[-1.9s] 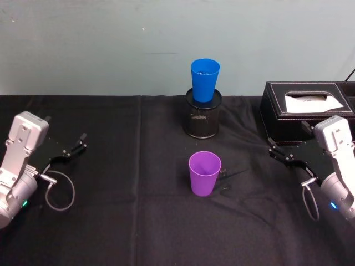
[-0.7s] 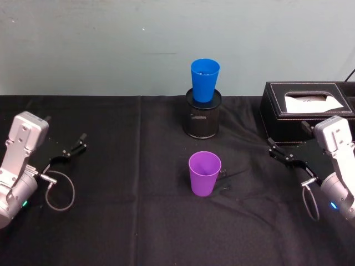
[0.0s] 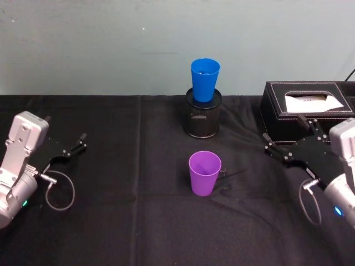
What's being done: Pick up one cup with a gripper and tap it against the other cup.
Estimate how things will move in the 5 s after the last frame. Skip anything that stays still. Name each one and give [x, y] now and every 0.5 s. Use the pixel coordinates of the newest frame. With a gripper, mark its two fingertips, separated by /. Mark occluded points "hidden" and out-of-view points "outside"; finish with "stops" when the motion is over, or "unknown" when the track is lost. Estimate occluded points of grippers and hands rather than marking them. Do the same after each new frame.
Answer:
purple plastic cup: [204, 173] [204, 173] [204, 173] [204, 173] [204, 173] [204, 173] [204, 173] [203, 171] [205, 159] [208, 138] [210, 119]
robot's right gripper: [266, 136]/[299, 117] [255, 158]/[287, 136] [222, 192]/[249, 168] [210, 189]/[236, 165] [198, 183]/[223, 159] [191, 178]/[216, 155] [189, 176]/[214, 154] [191, 174]/[210, 156] [194, 156]/[213, 139] [198, 126]/[218, 108] [197, 117]/[217, 99]

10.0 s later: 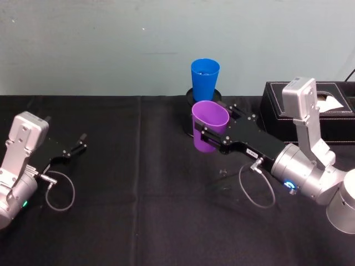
purple plastic cup: [209, 125] [210, 124] [206, 113] [205, 107] [206, 99] [206, 93] [206, 89] stops
robot's right gripper: [196, 123]/[216, 106] [197, 120]/[217, 106] [193, 107]/[213, 95] [193, 100]/[213, 89] [193, 93]/[213, 81] [193, 87]/[214, 76] [194, 81]/[214, 71] stops

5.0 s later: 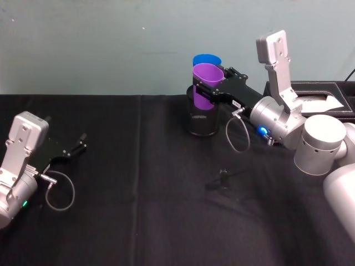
purple plastic cup: [207, 86] [207, 86] [207, 86] [207, 86] [207, 86] [206, 91] [206, 111] [209, 135] [213, 160] [213, 169] [212, 170]
robot's right gripper: [195, 79]/[215, 69] [195, 79]/[215, 69] [195, 79]/[215, 69] [195, 79]/[215, 69] [195, 79]/[215, 69] [192, 83]/[212, 72] [191, 101]/[212, 89] [195, 132]/[216, 117] [202, 160]/[224, 145] [200, 169]/[222, 154] [199, 169]/[220, 155]

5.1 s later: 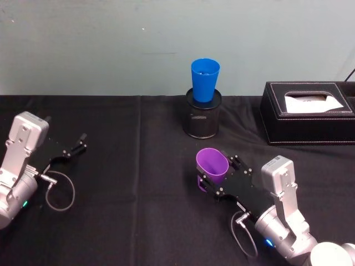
robot's right gripper: [199, 169]/[220, 154] [197, 170]/[222, 153] [194, 169]/[224, 148] [216, 145]/[250, 127] [256, 144]/[292, 135] [255, 150]/[291, 141] stops

